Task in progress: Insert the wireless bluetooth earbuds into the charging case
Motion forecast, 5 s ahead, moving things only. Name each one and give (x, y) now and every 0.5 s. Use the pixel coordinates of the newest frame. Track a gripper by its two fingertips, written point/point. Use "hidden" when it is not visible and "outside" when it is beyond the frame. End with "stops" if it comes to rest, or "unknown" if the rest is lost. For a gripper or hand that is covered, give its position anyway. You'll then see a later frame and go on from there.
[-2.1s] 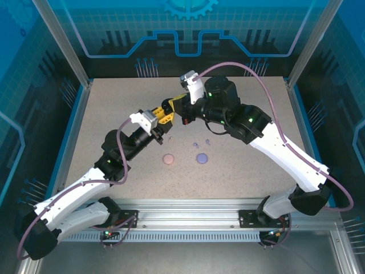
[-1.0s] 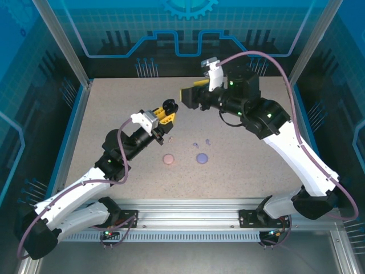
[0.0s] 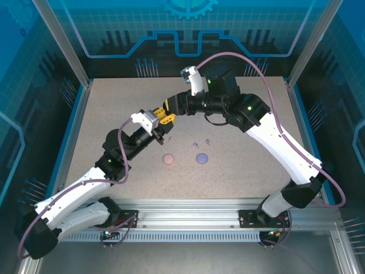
black charging case: (170, 107) (170, 107) (170, 107) (170, 107) (170, 106) (169, 106) (170, 107) (172, 107) (173, 108) (177, 110) (183, 112)
robot's left gripper: (170, 110)/(174, 113) (171, 110)/(174, 113) (171, 110)/(174, 113) (171, 110)/(174, 113) (170, 109)/(173, 113) (170, 109)/(173, 113) (170, 109)/(174, 113) (170, 110)/(174, 113) (173, 110)/(176, 114) (176, 112)/(179, 116) (180, 113)/(183, 116)
robot's right gripper: (167, 103)/(174, 100) (169, 105)/(177, 102) (168, 108)/(176, 105) (171, 110)/(178, 107) (168, 109)/(176, 106) (168, 109)/(175, 106) (173, 107)/(180, 104) (170, 90)/(178, 88) (170, 91)/(170, 91) (174, 103)/(175, 103) (212, 99)/(217, 99)

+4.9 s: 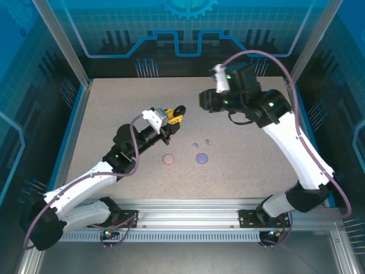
black charging case: (180, 111) (196, 117) (202, 115) (201, 120) (200, 122) (200, 123) (200, 123) (200, 123) hidden hidden (200, 123)
robot's left gripper: (178, 112)/(181, 115) (193, 119)/(196, 121) (202, 117)/(204, 117) (202, 122)/(205, 121) (192, 125)/(205, 121) (176, 106)/(193, 104) (158, 96)/(178, 95) (141, 110)/(161, 107) (141, 117)/(159, 111) (140, 130)/(157, 123) (149, 133)/(166, 127)
robot's right gripper: (200, 99)/(205, 98) (220, 122)/(226, 123) (225, 131)/(231, 132) (227, 130)/(234, 132) (227, 131)/(238, 133) (226, 136)/(247, 139) (228, 139)/(249, 141) (213, 148)/(233, 149) (195, 146)/(215, 145) (195, 152)/(212, 152) (195, 158)/(210, 158)

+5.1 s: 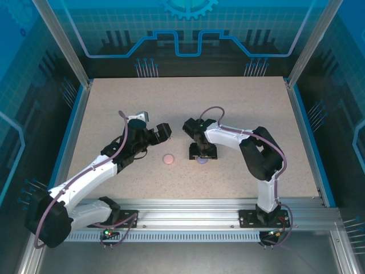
purple charging case: (202, 158) (202, 158) (202, 159) (200, 152) (198, 141) (195, 135) (195, 134) stops
robot's left gripper: (150, 133)/(167, 128) (155, 134)/(172, 129) (157, 135)/(173, 130) (162, 145)/(177, 140) (177, 143)/(188, 141) (183, 145)/(190, 144) (188, 137)/(194, 136) (190, 135)/(195, 134) (193, 133)/(196, 132) stops
robot's right gripper: (196, 158)/(210, 158) (196, 159)/(209, 159) (198, 159)/(206, 159) (196, 149)/(204, 153) (197, 136)/(203, 142) (193, 130)/(199, 136) (192, 130)/(198, 137) (192, 129)/(197, 136) (192, 128)/(197, 135) (191, 124)/(200, 136) (211, 127)/(224, 137)

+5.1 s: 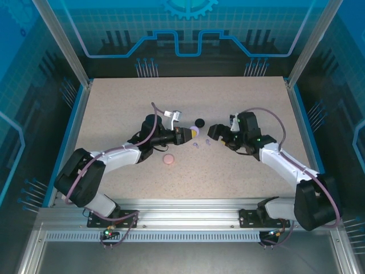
robot's left gripper: (193, 133)/(195, 133) (194, 141)/(196, 141) (193, 140)/(194, 141) (193, 139)/(194, 139) (192, 137)/(194, 137) (190, 132)/(192, 132) (190, 130)/(192, 131) (189, 129)/(192, 130) (189, 129)/(191, 130) (190, 128)/(192, 129) (192, 128)/(194, 129)
robot's right gripper: (209, 132)/(220, 140) (199, 136)/(208, 137) (200, 140)/(208, 141) (204, 140)/(212, 142) (198, 128)/(208, 142) (187, 122)/(194, 137) (185, 122)/(189, 131) (185, 122)/(189, 130) (185, 121)/(189, 130) (186, 121)/(189, 130) (193, 115)/(200, 131)

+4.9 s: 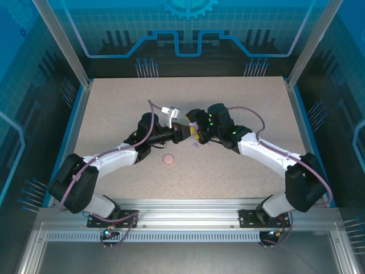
purple charging case: (193, 127) (195, 130) (197, 132) (197, 133) (197, 131) (197, 131) (196, 131) (196, 130) (196, 129) (196, 128) (201, 120)
robot's left gripper: (192, 128)/(193, 129) (194, 132)/(195, 133) (196, 134)/(197, 134) (194, 134)/(196, 135) (195, 132)/(196, 133) (195, 132)/(196, 133) (195, 132)/(196, 133) (195, 132)/(196, 132) (195, 130)/(197, 131) (195, 129)/(197, 130) (185, 121)/(194, 126)
robot's right gripper: (187, 117)/(194, 132) (211, 116)/(223, 123) (205, 133)/(216, 132) (202, 133)/(212, 133) (207, 137)/(217, 137) (201, 135)/(210, 135) (201, 133)/(206, 134) (199, 132)/(204, 132) (200, 130)/(201, 130) (201, 129)/(201, 129) (207, 121)/(207, 121)

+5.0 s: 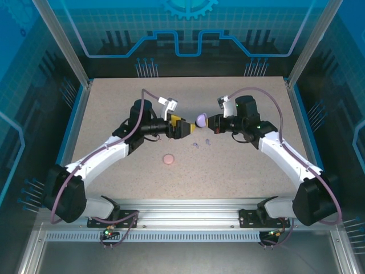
purple charging case: (201, 120) (199, 124) (196, 127) (194, 128) (194, 128) (194, 127) (191, 131) (174, 115) (164, 98) stops
robot's left gripper: (185, 121)/(194, 126) (187, 116)/(195, 123) (189, 127)/(193, 131) (191, 129)/(194, 131) (192, 130)/(194, 132) (193, 130)/(195, 131) (191, 134)/(192, 135) (175, 118)/(177, 120) (165, 101)/(168, 103) stops
robot's right gripper: (207, 122)/(207, 122) (204, 123)/(204, 123) (201, 127)/(201, 127) (198, 127)/(198, 127) (198, 126)/(198, 126) (198, 126)/(198, 126) (205, 118)/(213, 113) (207, 129)/(216, 127) (192, 143)/(200, 141) stops

